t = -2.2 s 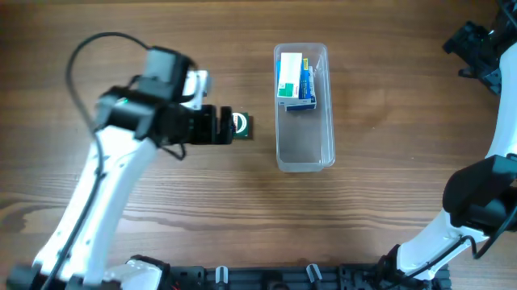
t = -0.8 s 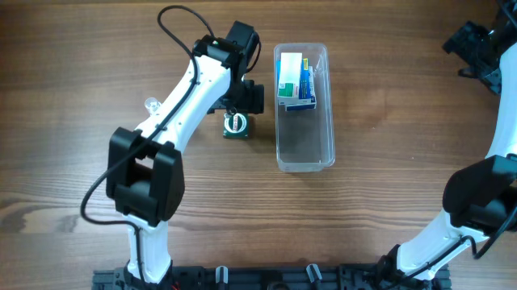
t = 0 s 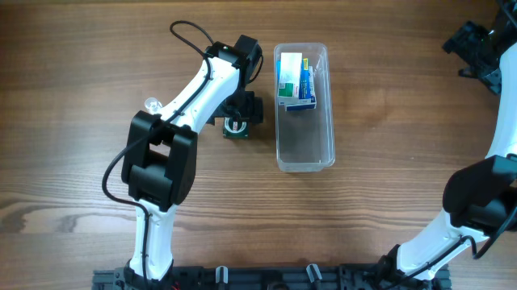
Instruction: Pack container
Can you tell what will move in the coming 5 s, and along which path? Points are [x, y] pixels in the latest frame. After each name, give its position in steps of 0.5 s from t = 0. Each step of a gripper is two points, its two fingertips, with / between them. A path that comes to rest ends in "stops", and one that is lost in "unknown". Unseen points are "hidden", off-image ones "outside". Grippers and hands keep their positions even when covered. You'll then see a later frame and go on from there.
robot's left gripper: [217, 124]/[253, 125] [218, 126]/[254, 127] [219, 131]/[254, 132] [222, 126]/[256, 126] [226, 130]/[249, 130] [227, 132]/[246, 132] [238, 101]/[259, 99] [295, 104]/[319, 104] [301, 118]/[322, 116] [297, 126]/[320, 124] [298, 125]/[322, 123]

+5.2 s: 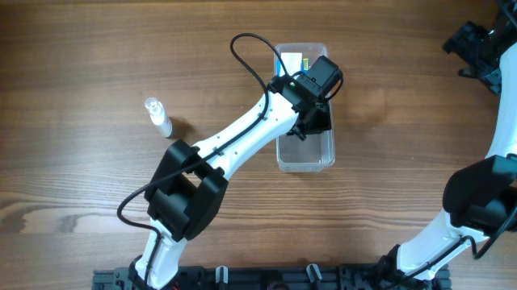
robot's left gripper: [301, 126]/[324, 124] [299, 126]/[324, 124] [298, 127]/[326, 124] [293, 114]/[329, 113] [153, 119]/[204, 112] [120, 115]/[165, 97] [145, 116]/[185, 104] [137, 119]/[175, 106] [140, 122]/[177, 110] [143, 120]/[179, 108] [148, 122]/[184, 112]

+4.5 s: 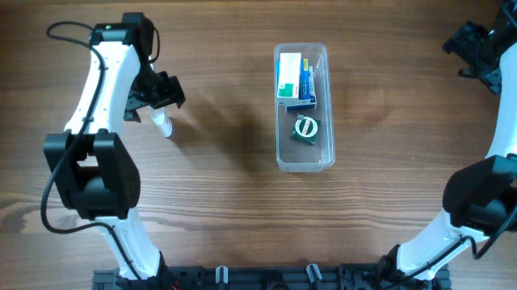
small white spray bottle: [159, 118] [159, 118] [159, 118] [159, 118] [159, 118] [159, 118] [159, 118] [159, 118] [159, 121] [159, 114] [229, 123]
robot's left gripper: [143, 120]/[179, 108] [148, 122]/[184, 112] [149, 120]/[184, 109] [147, 121]/[176, 112] [149, 120]/[176, 112] [153, 120]/[173, 114] [152, 121]/[170, 115] [154, 120]/[167, 116] [156, 122]/[166, 119] [155, 114]/[166, 111] [223, 116]/[236, 115]

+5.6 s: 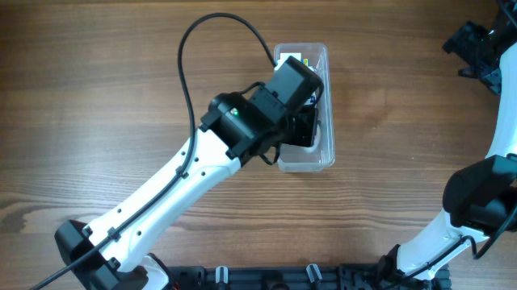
small white spray bottle: [312, 134] [316, 144] [318, 149] stops
robot's left gripper: [299, 123]/[314, 126] [311, 121]/[325, 124] [300, 121]/[336, 127] [249, 106]/[298, 112] [239, 120]/[288, 126] [260, 109]/[302, 126] [209, 121]/[248, 132] [150, 140]/[191, 147] [139, 145]/[181, 151] [144, 149]/[184, 153] [148, 154]/[186, 157]

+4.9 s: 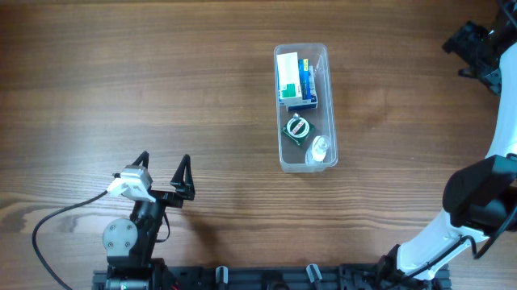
robot's right gripper: [453, 50]/[486, 79] [453, 50]/[486, 79] [448, 37]/[485, 66] [476, 22]/outside [403, 134]/[448, 155] [351, 139]/[393, 123] [354, 154]/[398, 136] [355, 154]/[395, 146] stops

